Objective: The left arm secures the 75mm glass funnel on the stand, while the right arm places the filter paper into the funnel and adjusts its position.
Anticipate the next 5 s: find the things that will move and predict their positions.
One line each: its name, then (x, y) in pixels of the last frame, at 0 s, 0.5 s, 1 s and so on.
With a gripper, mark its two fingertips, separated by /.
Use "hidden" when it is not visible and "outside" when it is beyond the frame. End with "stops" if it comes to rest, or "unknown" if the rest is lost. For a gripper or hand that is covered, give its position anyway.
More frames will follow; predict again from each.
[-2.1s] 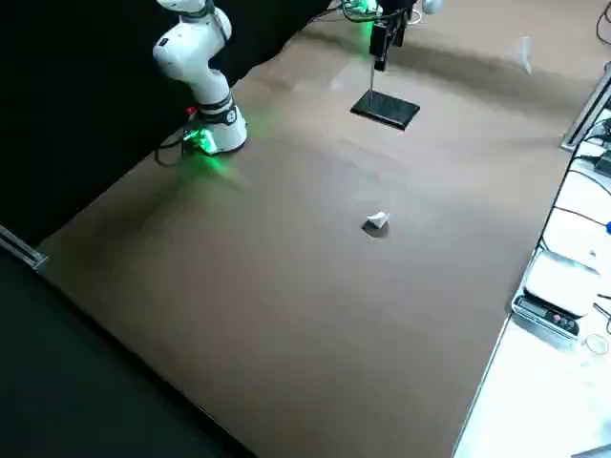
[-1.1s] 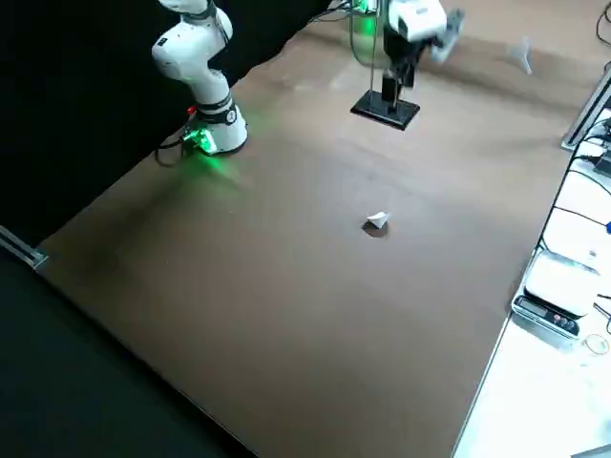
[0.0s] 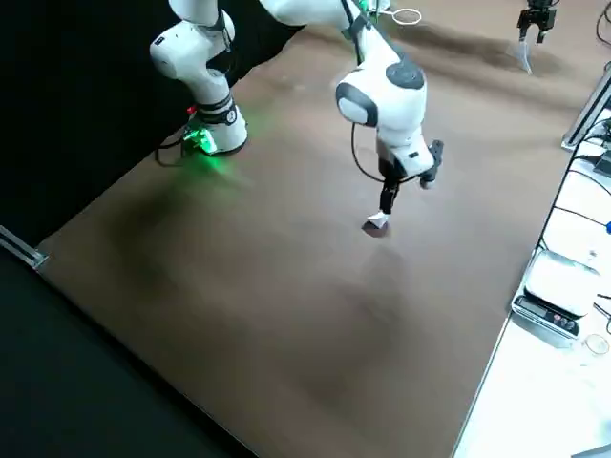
white folded filter paper: (379, 219) (379, 219) (378, 219) (378, 219) (378, 210) (388, 173) (401, 126) (414, 80) (420, 53) (425, 31) (426, 25)
clear glass funnel: (521, 53) (523, 54) (524, 55) (525, 55) (527, 56) (528, 43) (529, 25) (530, 7) (520, 3) (507, 3) (503, 2)
robot's left gripper: (540, 40)/(523, 39) (538, 41)/(522, 40) (534, 43)/(526, 43) (534, 42)/(529, 42) (533, 42)/(531, 42) (542, 33)/(541, 33) (545, 11)/(544, 11) outside outside outside outside
robot's right gripper: (388, 212)/(394, 191) (376, 224)/(380, 203) (379, 231)/(381, 214) (380, 228)/(381, 220) (378, 221)/(378, 221) (382, 184)/(382, 183) (402, 133)/(402, 132) (410, 84)/(411, 84) (415, 43)/(416, 42) (419, 34)/(419, 33) (419, 31)/(419, 30)

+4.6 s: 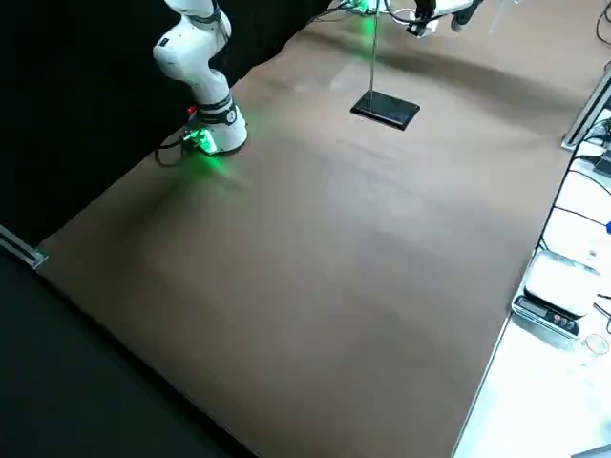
white folded filter paper: (426, 27) (426, 25) (427, 23) (427, 23) (427, 23) (427, 23) (427, 22) (427, 22) (427, 22) (427, 21) (429, 15)

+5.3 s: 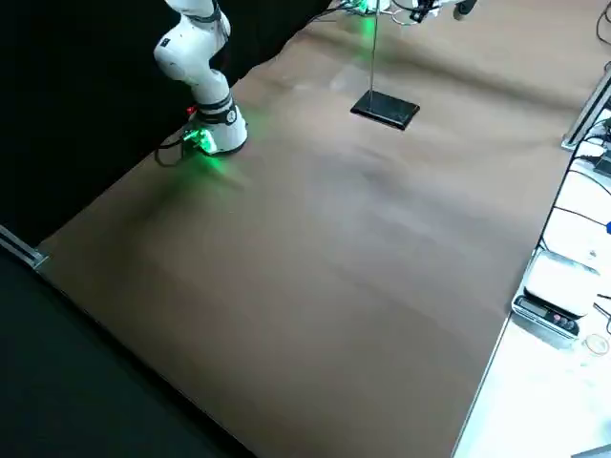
white folded filter paper: (430, 10) (428, 3) hidden hidden hidden hidden hidden (409, 7) (407, 10) stops
clear glass funnel: (408, 2) (408, 11) (407, 15) (405, 17) stops
robot's left gripper: outside outside outside (405, 4)/(406, 4) (402, 6)/(414, 6) outside/(430, 0) outside outside outside outside outside
robot's right gripper: (421, 16)/(421, 16) (422, 3)/(423, 3) (422, 1)/(423, 0) (422, 0)/(423, 0) outside outside outside (414, 4)/(415, 4) (411, 7)/(412, 6) (409, 10)/(410, 8) (407, 14)/(410, 7)

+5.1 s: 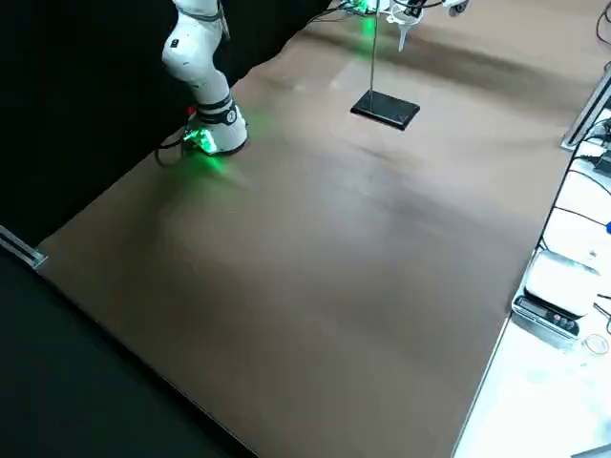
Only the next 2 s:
robot's right gripper: (407, 14)/(410, 6) (405, 16)/(409, 7) (403, 17)/(406, 9) (404, 49)/(407, 42) (396, 74)/(400, 68)

